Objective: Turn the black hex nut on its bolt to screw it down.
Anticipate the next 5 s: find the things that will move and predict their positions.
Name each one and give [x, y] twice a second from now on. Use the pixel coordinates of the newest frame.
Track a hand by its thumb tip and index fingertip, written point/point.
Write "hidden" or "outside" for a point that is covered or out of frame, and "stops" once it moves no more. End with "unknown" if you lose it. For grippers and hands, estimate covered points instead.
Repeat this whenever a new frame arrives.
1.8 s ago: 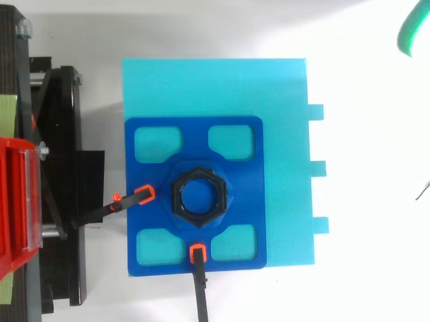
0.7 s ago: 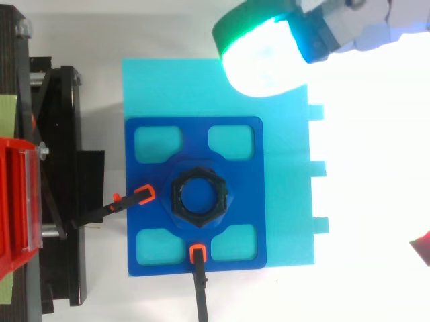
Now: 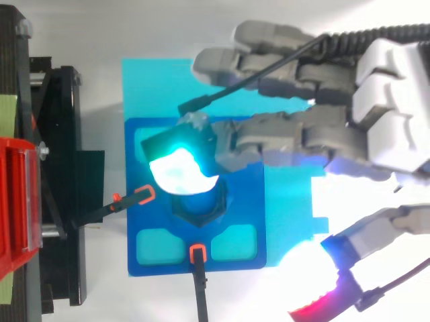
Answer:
five-fingered robot hand: [296, 280]/[168, 176] [275, 314]/[142, 213] [251, 313]/[125, 220] [227, 302]/[114, 220] [215, 296]/[112, 222] [211, 296]/[114, 225] [213, 313]/[117, 247] [218, 321]/[119, 265] [221, 321]/[122, 265] [227, 320]/[128, 258] [235, 316]/[135, 258]

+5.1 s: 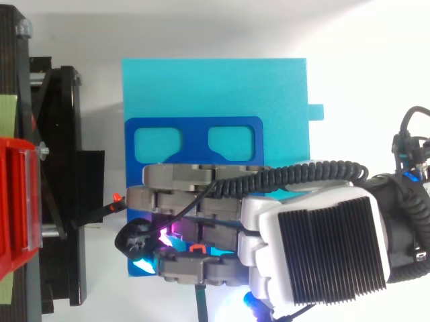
five-fingered robot hand: [236, 315]/[136, 258] [241, 317]/[140, 262] [242, 307]/[142, 254] [243, 289]/[145, 234] [248, 266]/[151, 207] [255, 238]/[158, 174] [256, 217]/[159, 150] [239, 247]/[142, 180] [228, 279]/[135, 214] [224, 295]/[136, 231] [231, 287]/[144, 225]

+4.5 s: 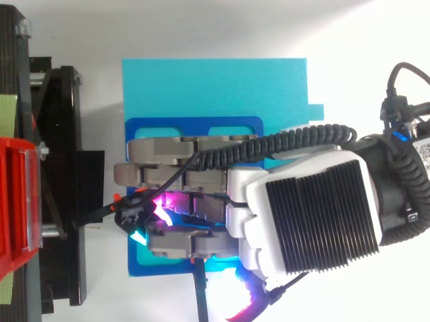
five-fingered robot hand: [224, 295]/[136, 231] [231, 287]/[144, 225] [238, 266]/[152, 205] [246, 227]/[166, 166] [244, 204]/[168, 142] [220, 216]/[140, 151] [203, 276]/[121, 208] [196, 305]/[119, 236] [200, 297]/[126, 229] [205, 283]/[134, 217] [211, 268]/[138, 204]

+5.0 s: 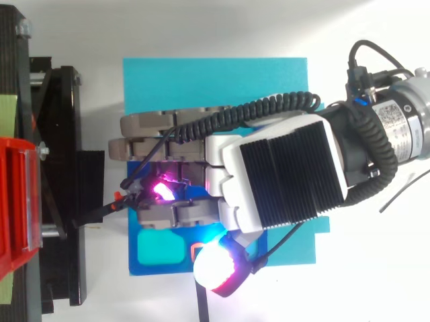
five-fingered robot hand: [211, 268]/[138, 204] [211, 259]/[139, 201] [211, 251]/[139, 199] [211, 243]/[139, 197] [211, 250]/[135, 199] [211, 256]/[130, 201] [168, 307]/[43, 223] [259, 321]/[114, 244] [349, 315]/[223, 227] [382, 311]/[238, 233] [400, 305]/[241, 231]

